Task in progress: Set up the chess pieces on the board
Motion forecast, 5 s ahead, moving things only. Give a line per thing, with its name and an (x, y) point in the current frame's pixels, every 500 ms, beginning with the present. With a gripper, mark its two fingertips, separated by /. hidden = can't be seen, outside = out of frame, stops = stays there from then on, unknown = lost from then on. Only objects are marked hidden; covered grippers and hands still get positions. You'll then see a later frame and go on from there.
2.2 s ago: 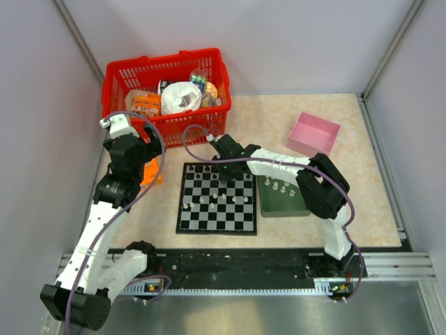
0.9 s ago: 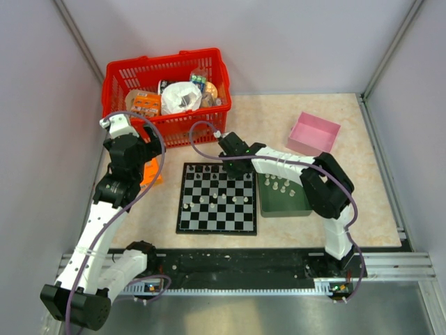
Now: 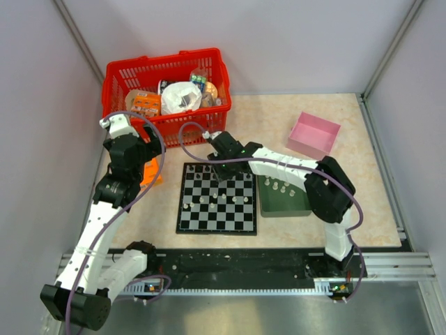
black chess piece: (215, 184) (215, 184) (216, 182) (218, 180) (221, 178) stops
robot's left gripper: (133, 147)/(158, 137) (133, 147)/(158, 137) (133, 147)/(158, 137) (133, 147)/(157, 137) (132, 147)/(157, 137) (132, 147)/(157, 137) (133, 147)/(158, 137) (134, 146)/(159, 136) (134, 146)/(159, 136) (134, 146)/(159, 136) (129, 133)/(155, 122)
robot's right gripper: (217, 179)/(223, 175) (216, 183)/(222, 179) (216, 181)/(219, 179) (217, 179)/(218, 179) (220, 175)/(221, 175) (220, 174)/(221, 174) (221, 175)/(222, 174) (222, 174)/(223, 174) (221, 176)/(224, 175) (219, 168)/(227, 164) (270, 168)/(283, 167)

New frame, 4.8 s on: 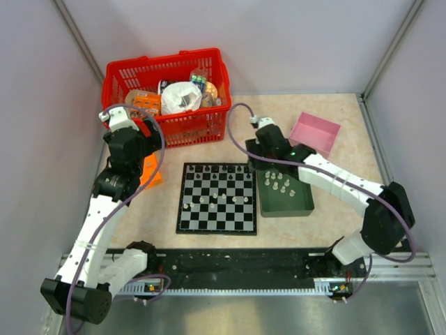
robot's left gripper: (134, 141)/(159, 130) (128, 135)/(153, 124) (127, 142)/(152, 131) (131, 141)/(156, 131) (131, 142)/(156, 131) (131, 143)/(155, 132) (130, 143)/(155, 132) (130, 143)/(154, 132) (130, 143)/(154, 132) (128, 144)/(152, 133) (100, 163)/(121, 144)
robot's right gripper: (250, 163)/(262, 160) (283, 168)/(293, 168) (286, 175)/(295, 175) (283, 180)/(290, 180) (281, 187)/(287, 187) (281, 186)/(286, 186) (281, 186)/(286, 186) (280, 187)/(284, 187) (282, 187)/(284, 187) (277, 178)/(279, 177) (218, 197)/(219, 196)

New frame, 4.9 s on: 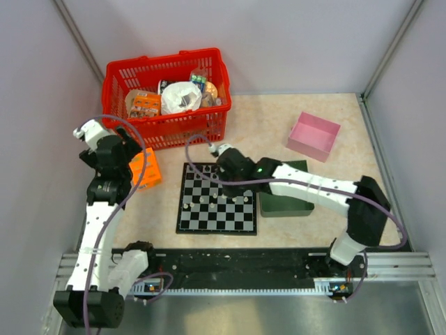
robot's left gripper: (106, 157)/(128, 141) (90, 174)/(109, 153) (88, 176)/(107, 154) (88, 176)/(107, 155) (88, 176)/(107, 154) (91, 174)/(110, 153) (94, 171)/(113, 151) stops
robot's right gripper: (225, 192)/(226, 191) (188, 210)/(189, 209) (185, 220)/(186, 219) (181, 223)/(183, 220) (182, 219)/(186, 215) (243, 170)/(255, 166) (282, 181)/(293, 180) (286, 188)/(296, 188) (287, 192)/(296, 191) (290, 192)/(294, 191) (292, 189)/(293, 189)

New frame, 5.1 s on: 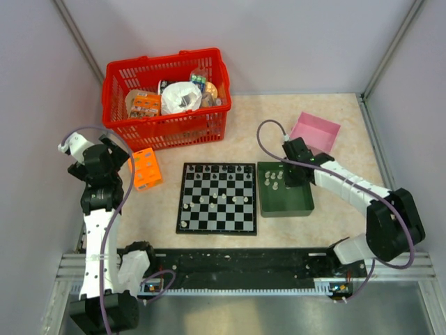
white chess piece: (288, 186) hidden hidden hidden hidden hidden hidden hidden (193, 224) stops
robot's left gripper: (95, 169)/(115, 150) (95, 170)/(115, 150) (88, 174)/(107, 153) (84, 177)/(103, 155) (84, 177)/(103, 155) (84, 177)/(103, 155) (85, 177)/(104, 155) (85, 177)/(104, 155) (85, 177)/(104, 155) (87, 176)/(106, 154) (91, 171)/(110, 149)
robot's right gripper: (288, 184)/(289, 184) (228, 189)/(229, 188) (198, 215)/(199, 214) (192, 220)/(193, 219) (192, 223)/(193, 222) (191, 223)/(192, 222) (193, 223)/(194, 222) (191, 224)/(194, 221) (188, 223)/(196, 214) (234, 177)/(247, 173) (279, 173)/(291, 173)

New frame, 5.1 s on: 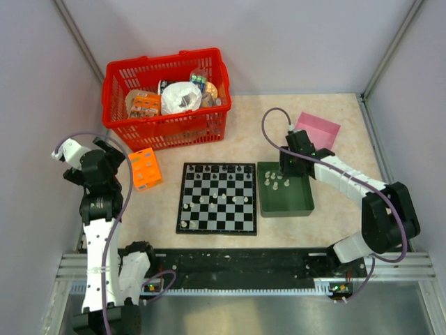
white chess piece: (286, 183) (286, 183) (286, 183) (286, 183) hidden hidden hidden hidden hidden (202, 224) (202, 224)
robot's right gripper: (281, 172)/(292, 173) (284, 176)/(292, 176) (286, 180)/(291, 180) (288, 181)/(289, 181) (264, 170)/(265, 169) (216, 208)/(217, 207) (202, 217)/(203, 216) (201, 222)/(202, 221) (201, 222)/(202, 221) (200, 223)/(203, 220) (200, 210)/(209, 201)

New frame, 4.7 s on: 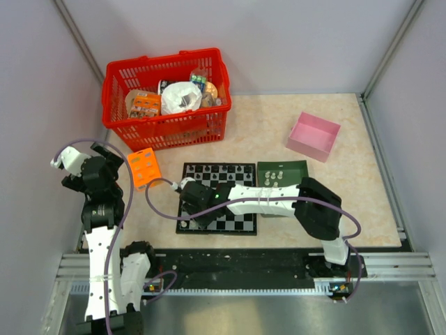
robot's right gripper: (199, 223)/(204, 218) (227, 180)/(239, 175) (273, 168)/(284, 167) (272, 170)/(291, 170) (269, 163)/(292, 164) (271, 170)/(290, 171) (274, 176)/(286, 176) (273, 181)/(282, 181) (274, 183)/(280, 183) (274, 183)/(278, 183) (269, 179)/(271, 179)

